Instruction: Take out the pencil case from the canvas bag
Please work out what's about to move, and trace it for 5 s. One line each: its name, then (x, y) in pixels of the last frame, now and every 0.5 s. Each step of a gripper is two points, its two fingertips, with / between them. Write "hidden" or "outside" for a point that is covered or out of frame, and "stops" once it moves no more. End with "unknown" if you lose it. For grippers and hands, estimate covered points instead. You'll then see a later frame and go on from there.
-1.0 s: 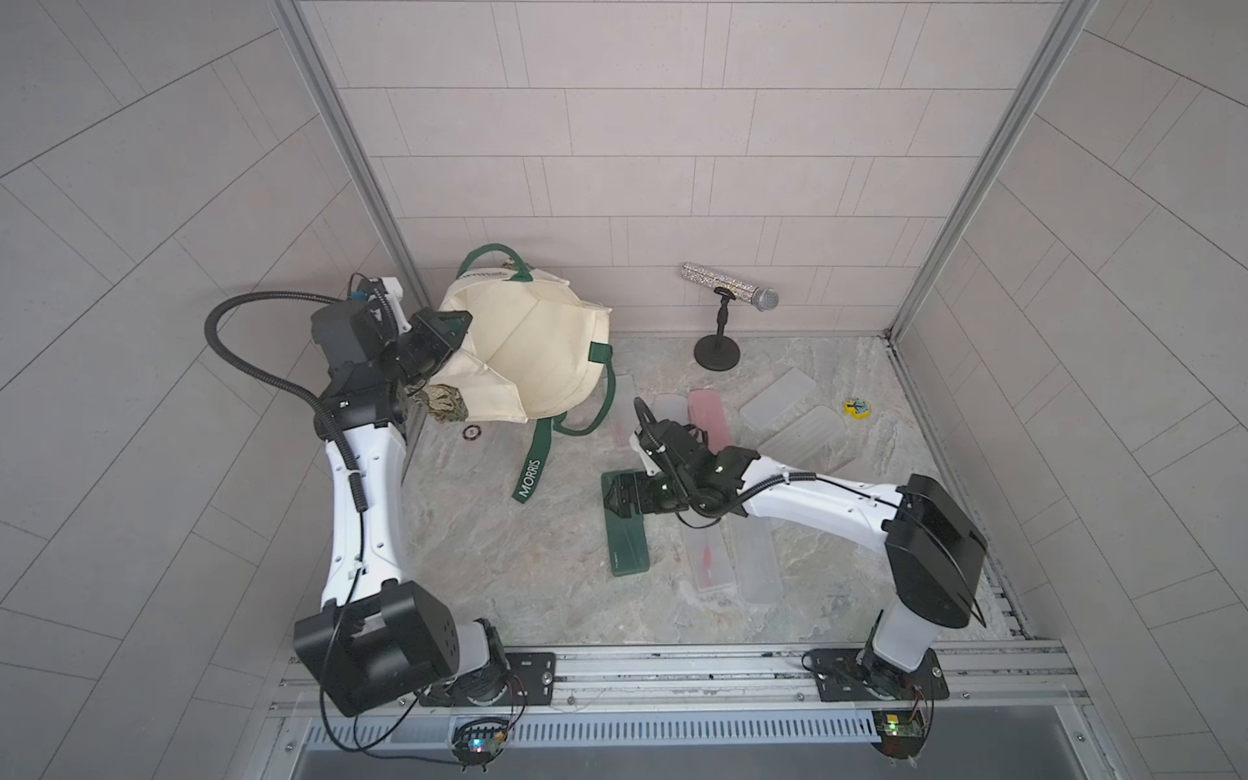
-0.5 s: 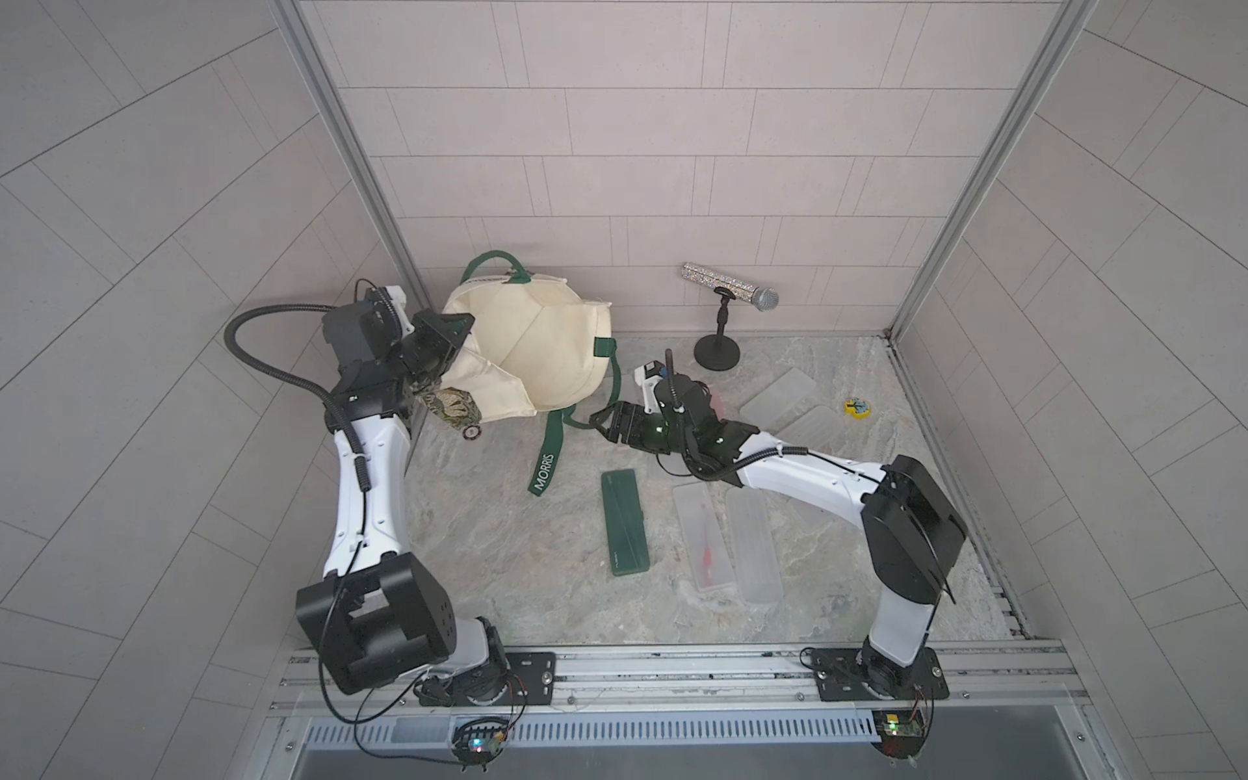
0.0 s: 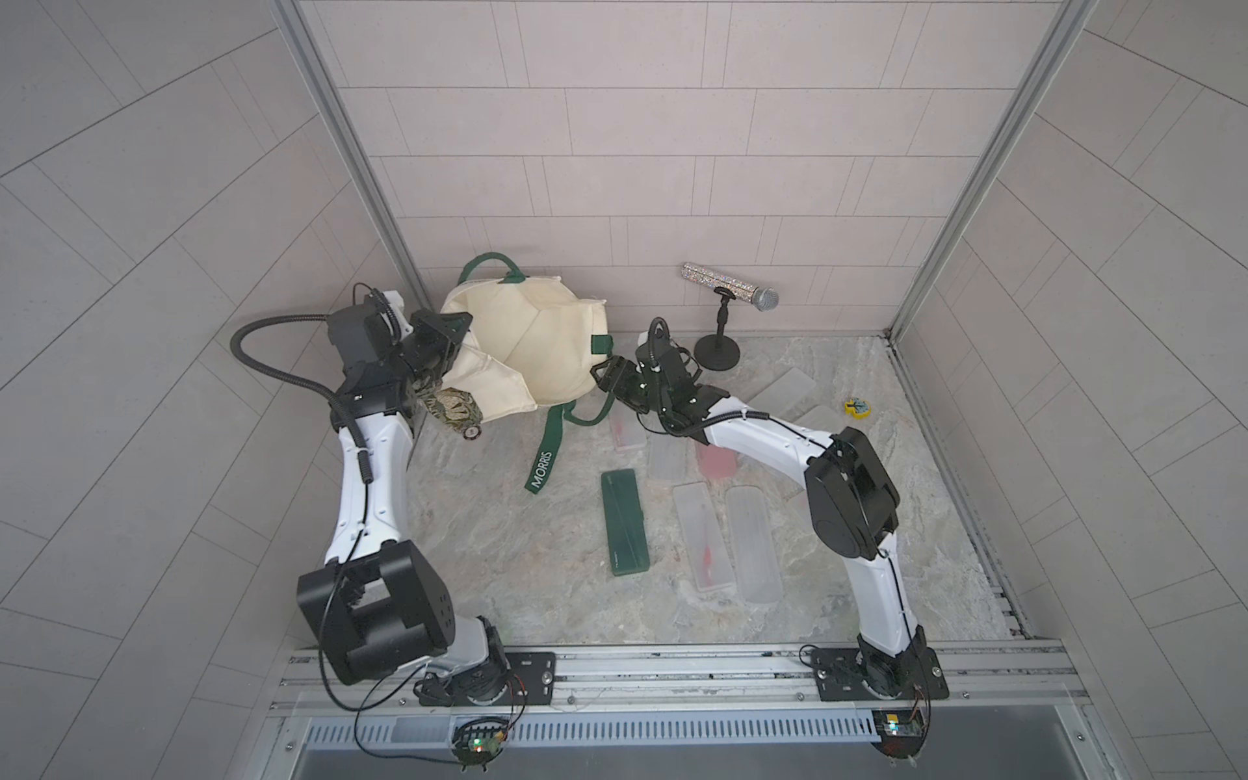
cream canvas bag with green handles: (525, 351) (530, 353) (548, 341) (554, 347) stops
left gripper: (470, 314)/(472, 320) (482, 320)/(484, 326) (509, 328)/(509, 333) (507, 312)/(511, 328) (501, 306)/(510, 330) (482, 333)/(493, 361) (480, 382)/(499, 396) (478, 431)/(505, 432) (479, 450)/(513, 447) (480, 449)/(524, 447) (480, 448)/(531, 446)
right gripper: (593, 374)/(603, 359) (587, 369)/(591, 363) (589, 345)/(591, 339) (592, 342)/(595, 336) (595, 339)/(599, 333) (597, 339)/(603, 331) (661, 370)/(663, 356) (725, 401)/(723, 380) (774, 421)/(783, 406) (812, 433)/(844, 432) (842, 442)/(893, 452)

